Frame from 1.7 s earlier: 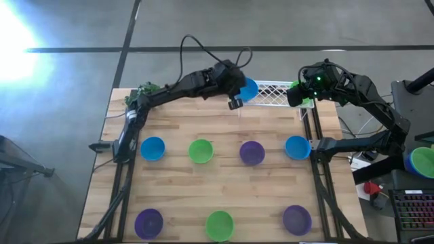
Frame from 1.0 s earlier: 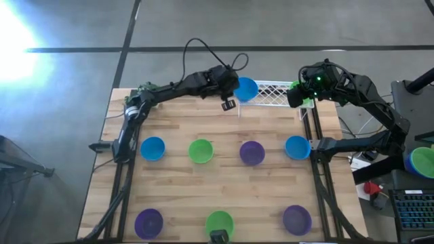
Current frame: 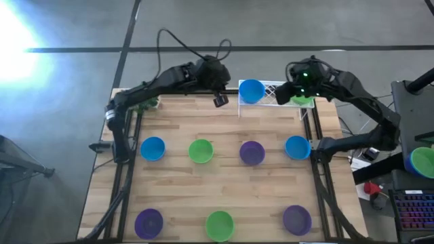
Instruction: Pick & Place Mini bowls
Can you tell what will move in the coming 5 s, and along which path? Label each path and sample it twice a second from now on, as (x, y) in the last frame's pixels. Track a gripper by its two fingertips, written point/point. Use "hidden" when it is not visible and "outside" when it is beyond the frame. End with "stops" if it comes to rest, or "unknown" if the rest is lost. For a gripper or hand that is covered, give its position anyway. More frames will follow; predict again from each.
blue mini bowl: (252, 91) (252, 91) (251, 92) (251, 92) (262, 94) (273, 94) (276, 94) stops
robot's left gripper: (225, 79)/(226, 82) (213, 72)/(214, 75) (210, 71)/(211, 74) (210, 74)/(211, 77) (211, 74)/(212, 78) (212, 73)/(212, 77) (212, 73)/(213, 76) (212, 73)/(213, 76) (213, 71)/(214, 75) (209, 75)/(210, 78) (200, 83)/(201, 86)
robot's right gripper: (279, 88)/(282, 86) (266, 89)/(271, 88) (260, 91)/(265, 90) (261, 92)/(262, 92) (274, 91)/(274, 91) (286, 90)/(287, 90) (289, 91)/(289, 91) (289, 92)/(290, 92) (288, 92)/(292, 91) (289, 85)/(293, 85) (299, 77)/(302, 77)

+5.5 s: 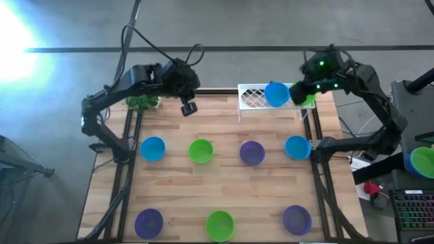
purple mini bowl: (252, 153) (252, 153) (252, 153) (252, 153) (252, 153) (252, 153) (252, 154) (249, 150) (246, 126) (248, 103) (255, 89)
robot's left gripper: (196, 89)/(197, 92) (196, 97)/(197, 100) (188, 99)/(189, 102) stops
robot's right gripper: (289, 91)/(290, 89) (280, 130)/(280, 127) (267, 143)/(267, 140) (259, 148)/(258, 142) (253, 145)/(252, 141) (252, 145)/(252, 141) (254, 146)/(254, 145) (250, 142)/(250, 142) (249, 125)/(249, 125) (257, 89)/(257, 89) (263, 84)/(263, 84)

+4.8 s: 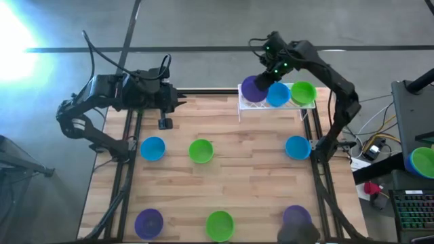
robot's right gripper: (263, 83)/(263, 83) (264, 84)/(264, 84) (262, 84)/(262, 84) (260, 86)/(260, 86) (259, 86)/(259, 86) (259, 86)/(259, 86) (259, 86)/(259, 86) (259, 85)/(259, 85) (258, 85)/(261, 82) (268, 83)/(272, 80) (276, 108)/(278, 106)

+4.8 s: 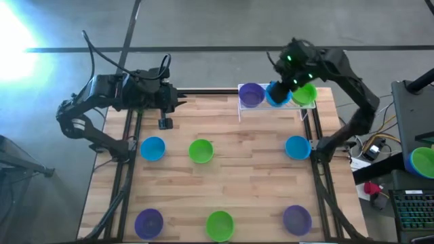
blue mini bowl: (298, 148) (298, 148) (298, 148) (298, 148) (299, 148) (299, 148) (300, 150) (297, 146) (292, 138) (285, 125) (280, 106)
robot's right gripper: (272, 93)/(275, 91) (283, 135)/(285, 134) (292, 153)/(295, 152) (291, 158)/(294, 157) (290, 159)/(293, 157) (289, 157)/(292, 156) (289, 157)/(289, 157) (280, 156)/(280, 156) (277, 147)/(277, 147) (273, 136)/(273, 136) (273, 114)/(273, 114)

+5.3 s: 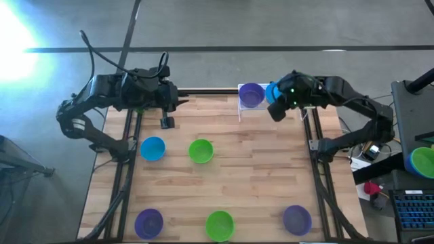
robot's right gripper: (275, 101)/(275, 101) (272, 97)/(272, 97) (272, 97)/(272, 97) (272, 98)/(273, 97) (271, 99)/(275, 96) (273, 97)/(273, 97) (273, 97)/(274, 97) (273, 98)/(274, 96) (273, 96)/(275, 94) (273, 91)/(275, 89) (275, 99)/(276, 97)

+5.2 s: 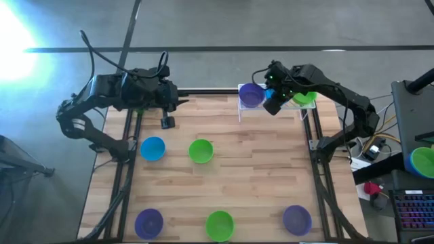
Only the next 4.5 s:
robot's right gripper: (275, 100)/(276, 98) (276, 102)/(278, 100) (278, 96)/(280, 94) (279, 93)/(280, 92) (283, 98)/(283, 98) (284, 118)/(284, 118) (284, 119)/(284, 119) (284, 119)/(284, 119) (284, 119)/(284, 119) (296, 143)/(296, 143)

